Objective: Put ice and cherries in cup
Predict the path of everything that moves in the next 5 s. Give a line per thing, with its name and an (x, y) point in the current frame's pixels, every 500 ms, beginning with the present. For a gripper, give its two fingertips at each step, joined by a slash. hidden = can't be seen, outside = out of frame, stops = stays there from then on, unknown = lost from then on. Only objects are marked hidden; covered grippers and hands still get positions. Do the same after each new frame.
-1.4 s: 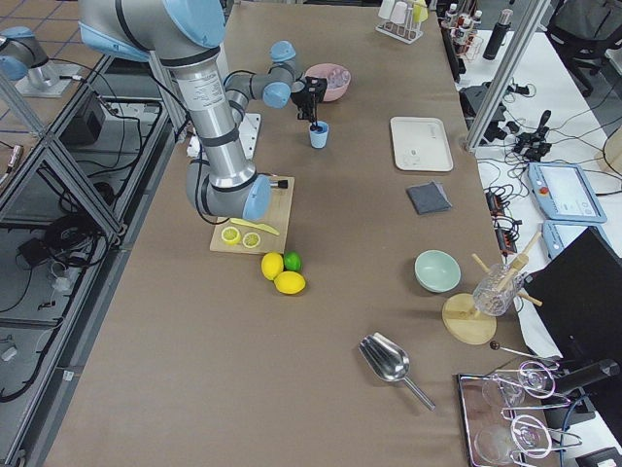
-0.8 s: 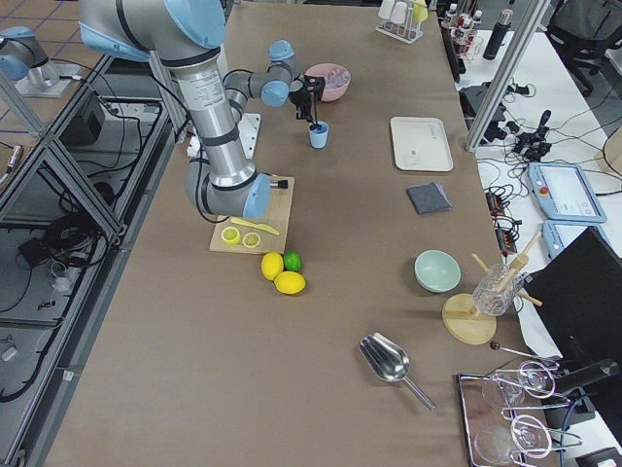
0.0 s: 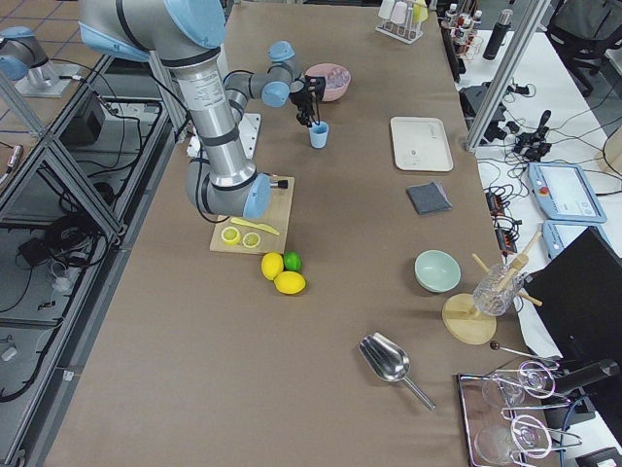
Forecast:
robot's right gripper: (312, 116)/(310, 127) (320, 116)/(317, 133) (343, 130)/(343, 148) (360, 165)/(365, 185) (342, 240)/(349, 268) (309, 299)/(308, 334) (300, 318)/(296, 354) (296, 319)/(290, 355) (292, 318)/(287, 354) stops

